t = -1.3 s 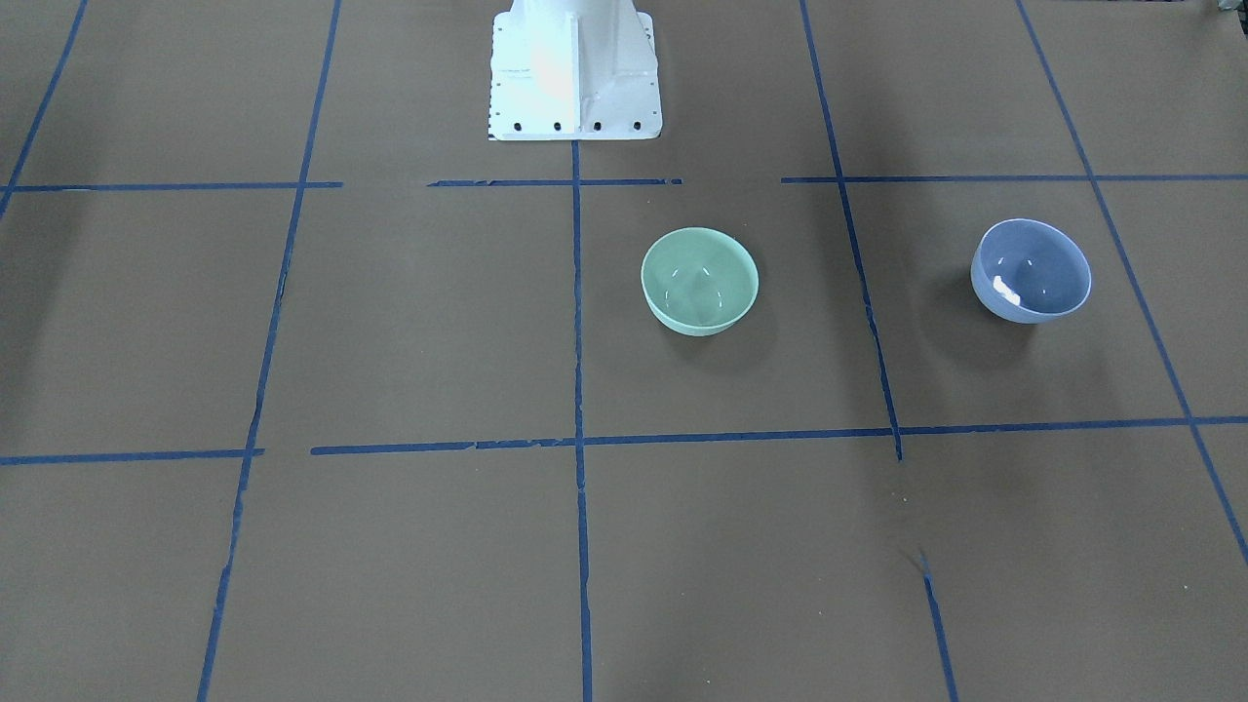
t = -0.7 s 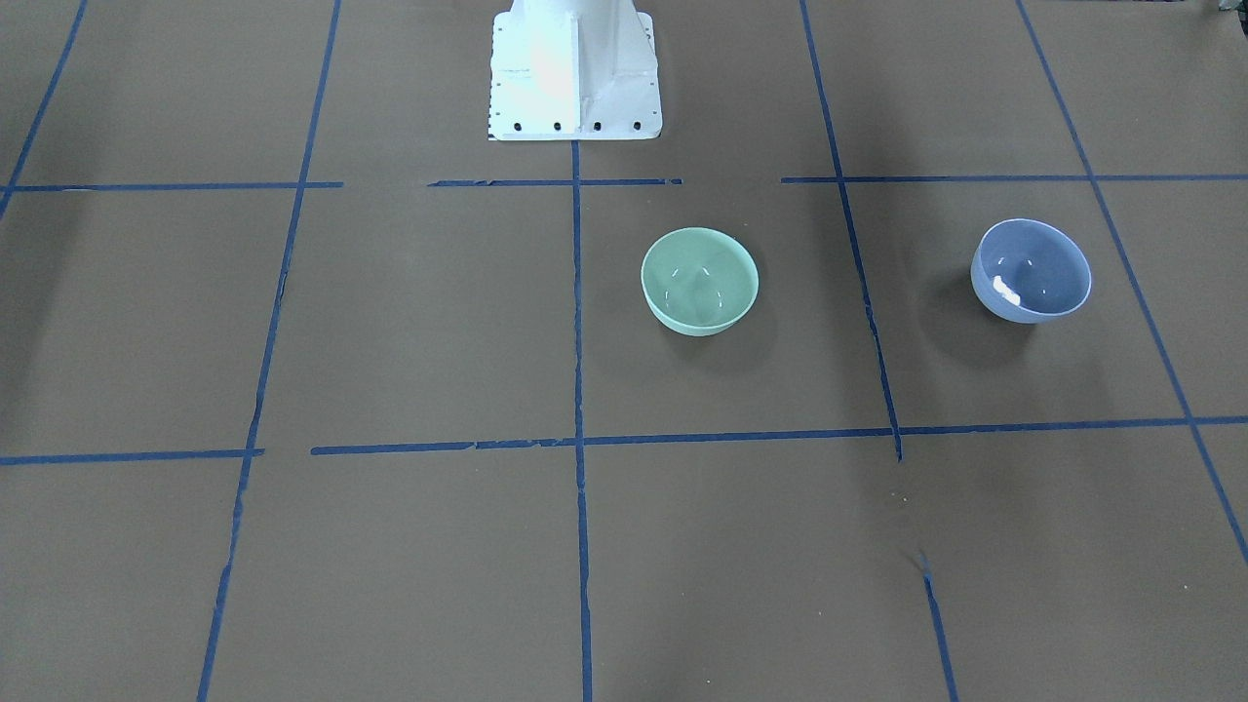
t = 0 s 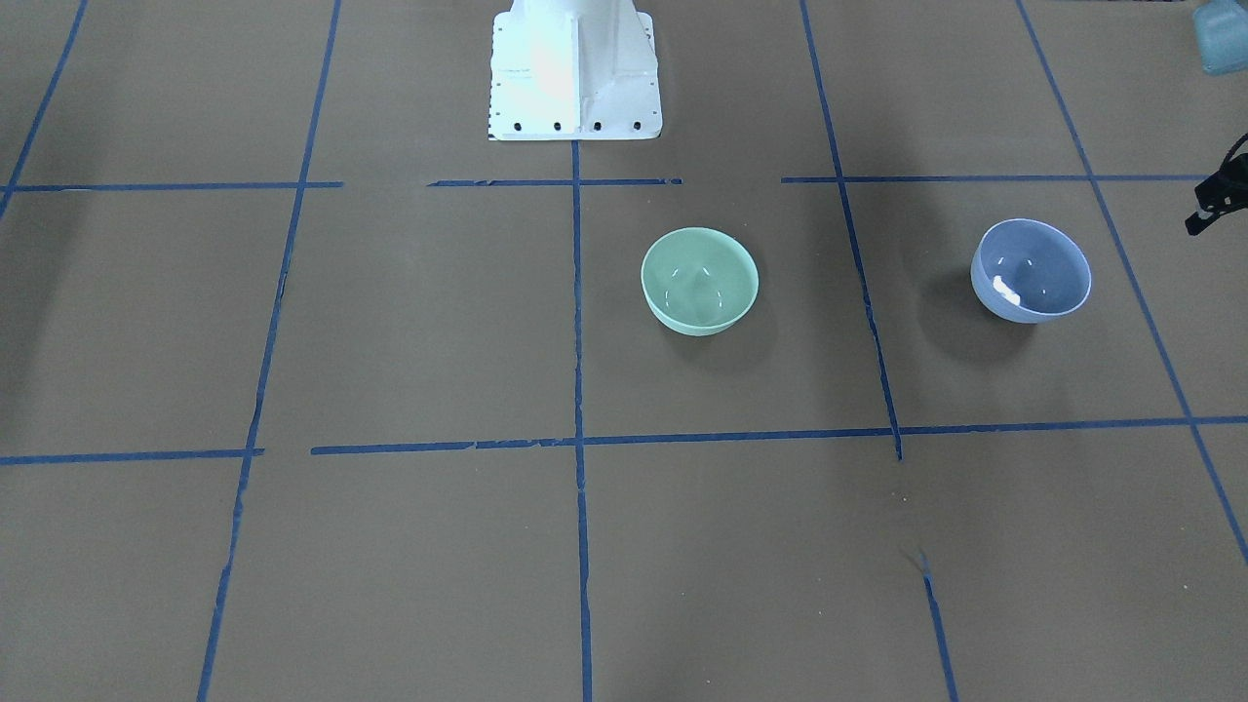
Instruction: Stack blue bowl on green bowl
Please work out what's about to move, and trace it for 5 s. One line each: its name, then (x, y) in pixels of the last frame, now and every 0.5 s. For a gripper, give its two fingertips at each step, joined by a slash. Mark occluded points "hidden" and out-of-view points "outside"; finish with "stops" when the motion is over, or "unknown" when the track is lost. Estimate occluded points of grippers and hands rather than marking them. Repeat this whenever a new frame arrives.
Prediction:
blue bowl: (1032, 271) (1032, 271) (1031, 269) (1029, 264) (996, 257) (885, 242) (774, 226) (718, 248) (698, 256) stops
robot's left gripper: outside/(1193, 226) (1161, 267)/(1096, 264) (1117, 269)/(1064, 267) (1086, 271)/(1082, 271) (1077, 250)/(1075, 250) (993, 221)/(991, 221) (828, 211)/(826, 212) (766, 230)/(764, 231) (746, 234)/(744, 235) stops

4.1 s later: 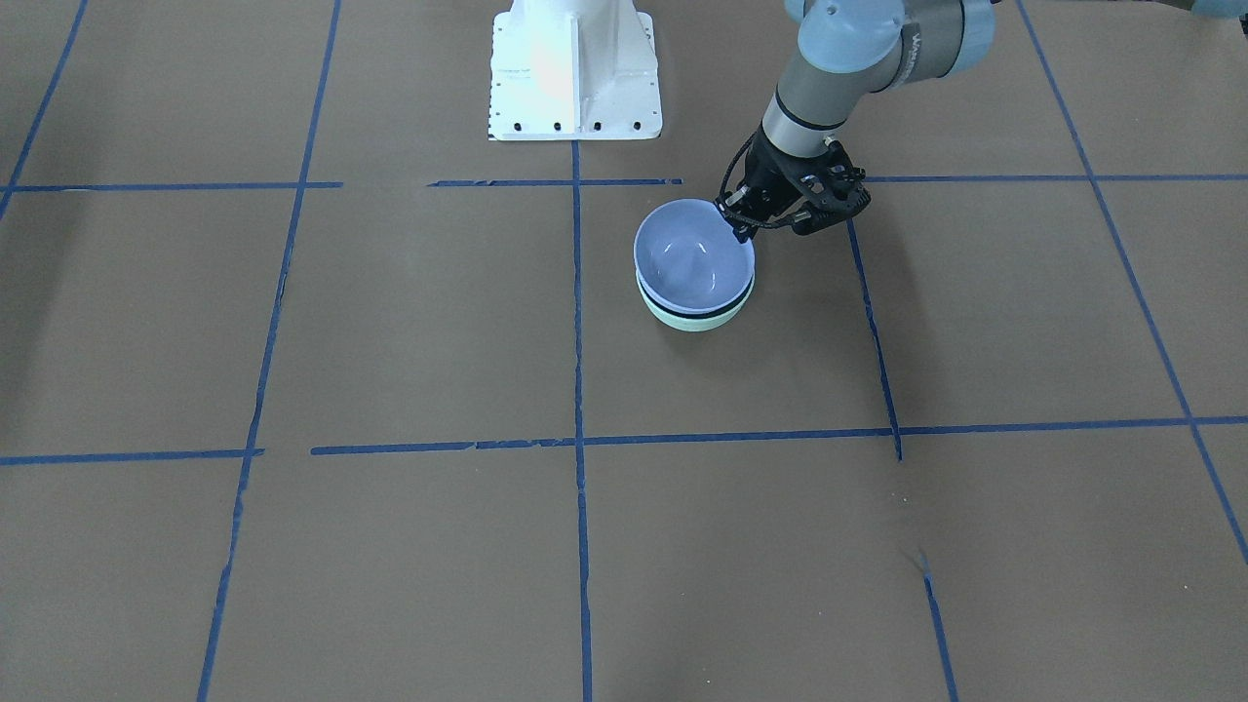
robot's left gripper: (745, 236)/(743, 237) (747, 242)/(745, 243) (747, 245)/(744, 246) (766, 239)/(731, 253) (819, 244)/(759, 258) (977, 272)/(906, 272) (1203, 263)/(1120, 250) outside outside stops

